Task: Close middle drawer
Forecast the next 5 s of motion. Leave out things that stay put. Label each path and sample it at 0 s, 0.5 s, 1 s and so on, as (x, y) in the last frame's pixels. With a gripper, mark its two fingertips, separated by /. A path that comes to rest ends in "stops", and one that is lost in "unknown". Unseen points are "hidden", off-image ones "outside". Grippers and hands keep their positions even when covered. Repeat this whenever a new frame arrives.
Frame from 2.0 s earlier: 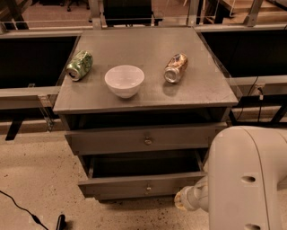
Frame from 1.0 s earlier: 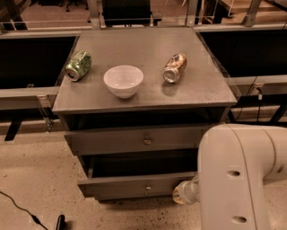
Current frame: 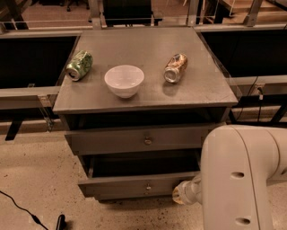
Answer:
robot gripper: (174, 192)/(174, 196) (173, 192)/(174, 199) (171, 193)/(176, 207) (176, 195)/(179, 205) (181, 198)/(183, 203) (184, 200)/(184, 202) (182, 200)/(183, 203) (180, 201)/(180, 204) (179, 202)/(179, 205) (179, 203)/(179, 206) (176, 204)/(176, 206)

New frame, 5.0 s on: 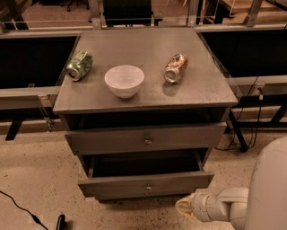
robot gripper: (176, 204)/(176, 206) (171, 202)/(171, 205) (168, 201)/(168, 204) (166, 202)/(166, 204) (166, 204)/(166, 207) (165, 207)/(165, 210) (165, 208)/(165, 211) (163, 207)/(163, 209) (161, 205)/(161, 208) (162, 205)/(162, 208) (165, 205)/(165, 208)

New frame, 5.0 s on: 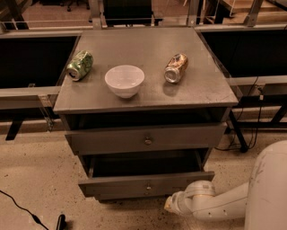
robot gripper: (165, 205)/(165, 208) (167, 205)/(166, 208) (169, 204)/(168, 207) (166, 202)/(165, 205) (163, 196)/(163, 199) (165, 195)/(165, 199) (167, 195)/(166, 198) (165, 193)/(165, 196) (164, 192)/(163, 195) stops

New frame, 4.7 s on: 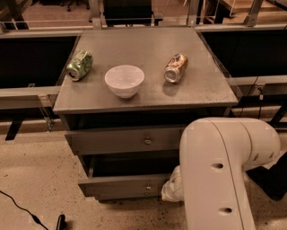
robot gripper: (163, 192)/(162, 195) (163, 194)/(162, 197) (167, 197)/(166, 200) (173, 199)/(173, 202) (180, 199)/(180, 202) (182, 197)/(182, 200) (183, 194)/(183, 197) (184, 193)/(184, 196) (183, 193)/(183, 196) (182, 193)/(181, 196) (181, 195)/(181, 198)

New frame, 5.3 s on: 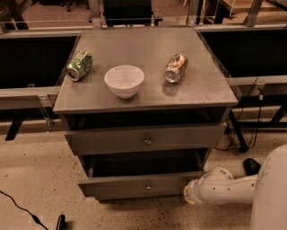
robot gripper: (185, 189)/(184, 192) (187, 188)/(186, 191) (188, 190)/(188, 194) (185, 191)/(185, 194) (183, 190)/(183, 194) (181, 192)/(181, 196) (181, 195)/(181, 199) (181, 194)/(181, 197) (181, 193)/(181, 196) stops

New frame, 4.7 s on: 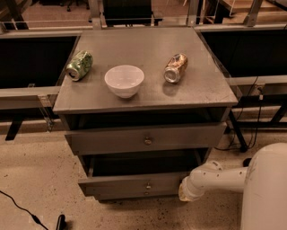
robot gripper: (180, 191)/(180, 195) (179, 191)/(179, 194) (176, 191)/(176, 195) (174, 191)/(174, 195) (171, 191)/(171, 195) (168, 191)/(168, 195) (166, 190)/(166, 193) (165, 187)/(165, 191) (165, 186)/(165, 190) (165, 186)/(165, 190) (164, 186)/(168, 201)

